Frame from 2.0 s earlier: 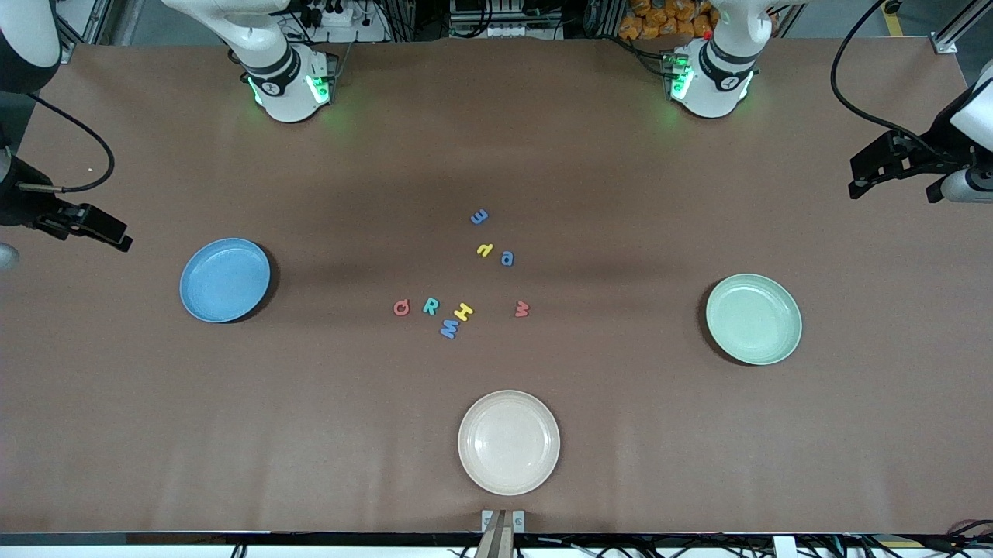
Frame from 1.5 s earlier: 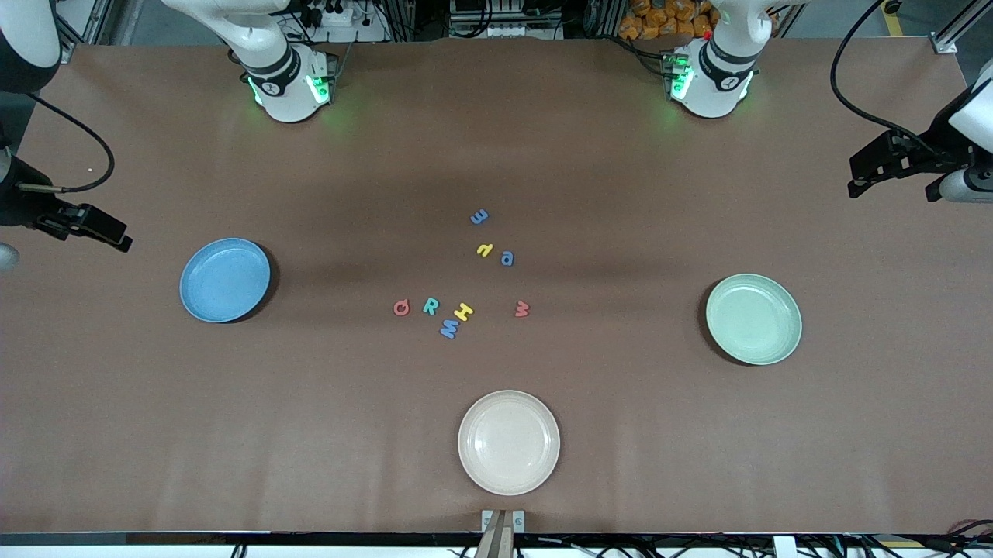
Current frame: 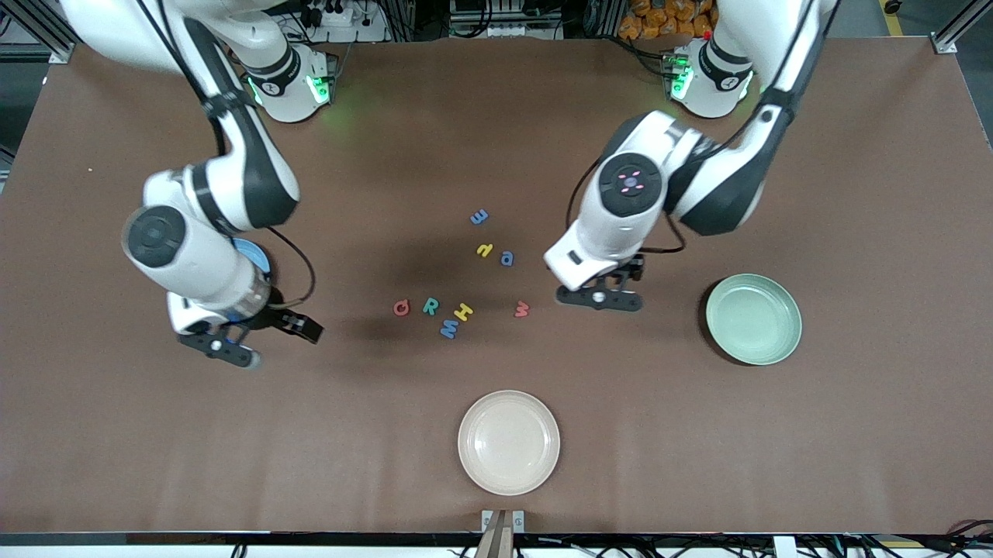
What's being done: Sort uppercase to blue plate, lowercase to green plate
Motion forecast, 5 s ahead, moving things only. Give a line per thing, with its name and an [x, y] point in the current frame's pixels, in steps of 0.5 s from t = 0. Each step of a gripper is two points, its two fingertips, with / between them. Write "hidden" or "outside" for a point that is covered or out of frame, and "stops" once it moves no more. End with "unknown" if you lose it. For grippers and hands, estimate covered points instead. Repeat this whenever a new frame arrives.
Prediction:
robot's left gripper: [564, 274]/[613, 279] [517, 290]/[559, 298] [500, 292]/[539, 302] [505, 305]/[542, 316] [506, 310]/[538, 319] [517, 316]/[527, 319] [547, 336]/[559, 339] [659, 350]/[672, 353] [711, 328]/[724, 330] [746, 317]/[759, 318] [731, 318]/[771, 321]
robot's right gripper: [273, 322]/[315, 337] [347, 329]/[383, 343] [381, 307]/[417, 317] [384, 302]/[412, 310] [384, 299]/[409, 307] [383, 298]/[407, 307] [384, 301]/[403, 306] [385, 301]/[399, 305] [381, 301]/[395, 305] [309, 306]/[324, 308] [224, 296]/[241, 295]

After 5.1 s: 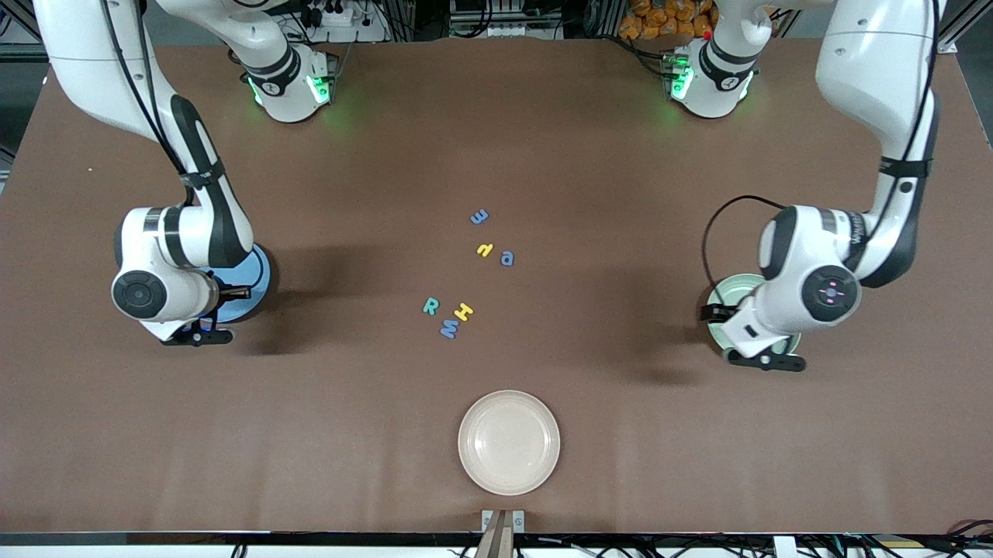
robot's left gripper: [713, 320]/[758, 324] [594, 296]/[639, 300] [523, 272]/[563, 283] [487, 250]/[523, 264] [489, 254]/[525, 267] [493, 256]/[527, 264] [499, 259]/[526, 264] [511, 269]/[523, 272] [588, 310]/[602, 313] [730, 326]/[745, 332] [759, 325]/[775, 330]
robot's right gripper: [223, 292]/[239, 292] [225, 285]/[255, 286] [241, 291]/[270, 297] [310, 310]/[338, 320] [369, 312]/[395, 326] [408, 300]/[431, 317] [415, 303]/[438, 319] [417, 305]/[436, 318] stops

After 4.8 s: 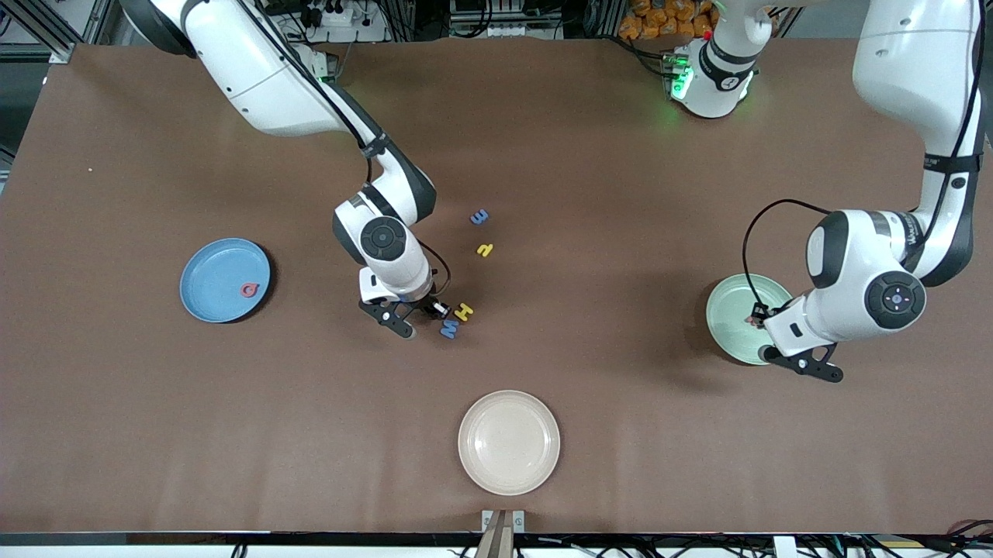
robot's left gripper: [762, 325]/[776, 329] [746, 323]/[783, 333] [702, 296]/[751, 301] [626, 276]/[674, 273] [560, 260]/[607, 257] [505, 255]/[548, 254] [472, 251]/[511, 261] [475, 248]/[507, 265] [477, 246]/[504, 262] [474, 244]/[500, 259] [479, 250]/[491, 256]
robot's right gripper: [425, 307]/[435, 313] [388, 312]/[399, 318] [285, 318]/[299, 320] [227, 303]/[241, 303] [222, 295]/[249, 295] [259, 303]/[285, 309] [317, 322]/[343, 333] [342, 337]/[368, 351] [363, 346]/[389, 363] [384, 344]/[404, 366] [404, 334]/[426, 356]

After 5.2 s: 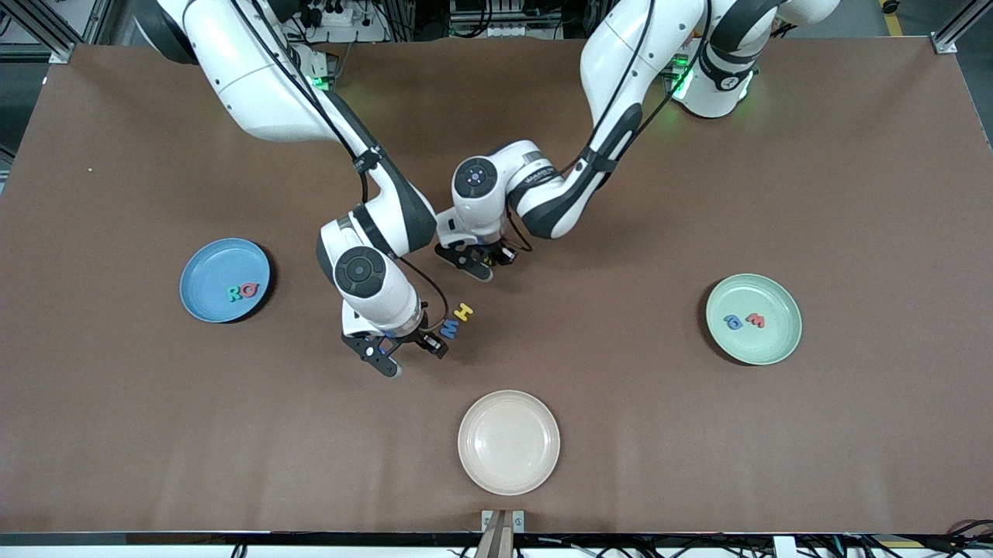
yellow lowercase letter: [484, 250] hidden hidden hidden hidden hidden hidden [734, 322] stops
robot's left gripper: [484, 256]/[493, 261] [547, 299]/[558, 304] [676, 341]/[688, 344] [730, 328]/[742, 329] [721, 318]/[746, 321] [635, 301]/[678, 305] [548, 255]/[590, 267] [474, 209]/[506, 228] [456, 209]/[482, 226] [463, 207]/[485, 223] [468, 203]/[488, 218]
robot's right gripper: [412, 331]/[437, 350] [423, 331]/[448, 347] [436, 326]/[458, 340] [438, 325]/[454, 335] [440, 326]/[452, 333] [429, 325]/[442, 331] [355, 329]/[369, 333] [263, 317]/[280, 318] [206, 291]/[222, 289] [216, 263]/[232, 261] [216, 270]/[246, 270]

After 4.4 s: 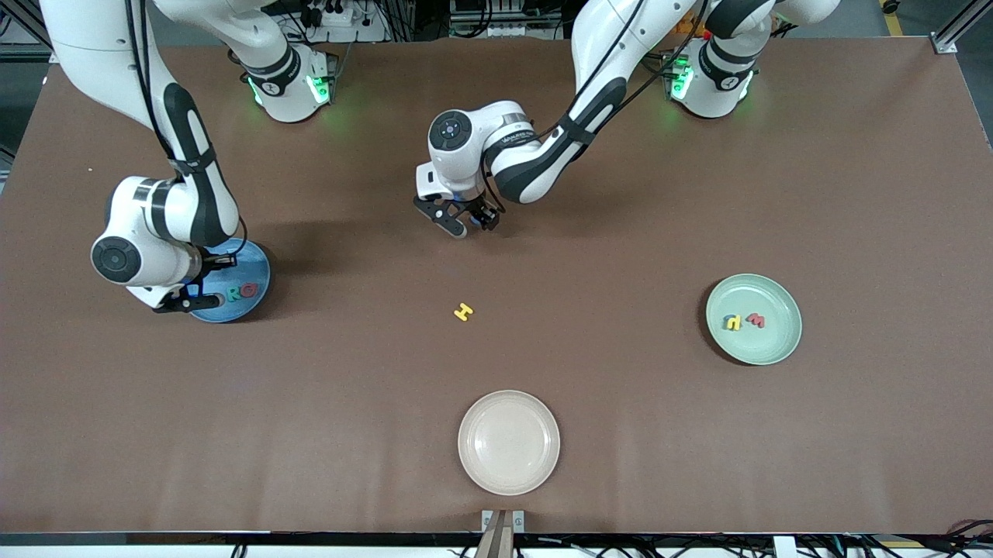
blue letter m: [479, 217] [479, 217] [479, 217] [476, 215] hidden hidden hidden [726, 327] stops
robot's left gripper: [461, 208]/[484, 225] [468, 203]/[488, 218] [472, 206]/[489, 220] [475, 212]/[483, 218] [518, 246]/[529, 250] [640, 309]/[653, 313] [731, 325]/[744, 327] [740, 320]/[764, 323] [746, 311]/[801, 317] [774, 277]/[839, 281] [812, 245]/[885, 246]
robot's right gripper: [215, 264]/[230, 262] [215, 268]/[245, 266] [236, 293]/[267, 297] [264, 305]/[300, 322] [291, 311]/[327, 329] [364, 307]/[397, 328] [402, 310]/[430, 337] [429, 309]/[455, 338] [443, 300]/[471, 327] [447, 306]/[469, 326] [451, 309]/[469, 325]

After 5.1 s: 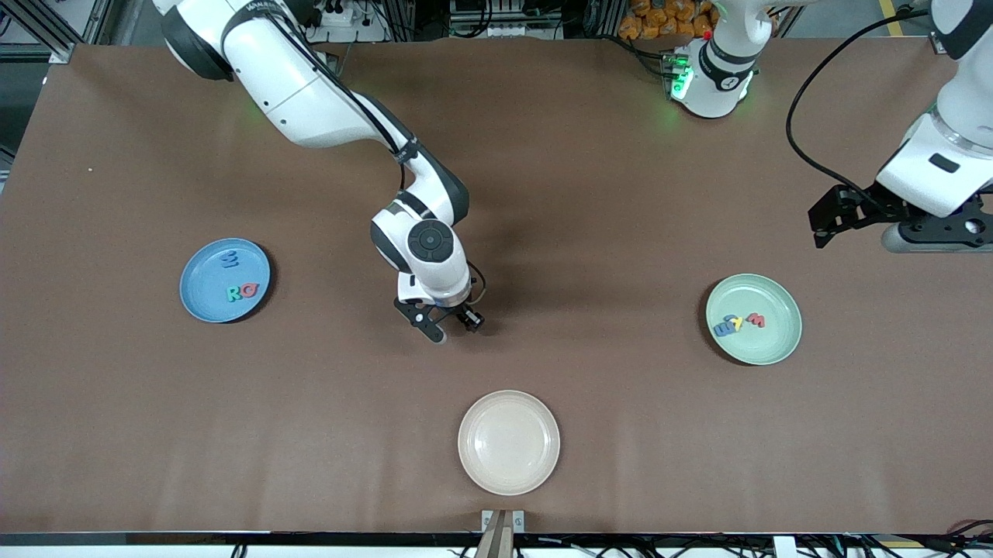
yellow letter H: hidden hidden hidden hidden hidden hidden [218, 270] [234, 260] [243, 262] stops
robot's left gripper: [819, 244]/[891, 243] [825, 235]/[896, 234] [837, 229]/[909, 226] [850, 228]/[920, 223] [851, 228]/[921, 223] [855, 223]/[927, 218] stops
robot's right gripper: [452, 309]/[470, 325] [455, 311]/[468, 322] [457, 312]/[468, 321] [429, 315]/[441, 323] [333, 315]/[348, 319] [238, 303]/[256, 304] [215, 280]/[231, 280] [233, 265]/[248, 266] [222, 265]/[256, 267] [162, 275]/[204, 280] [45, 264]/[96, 273]

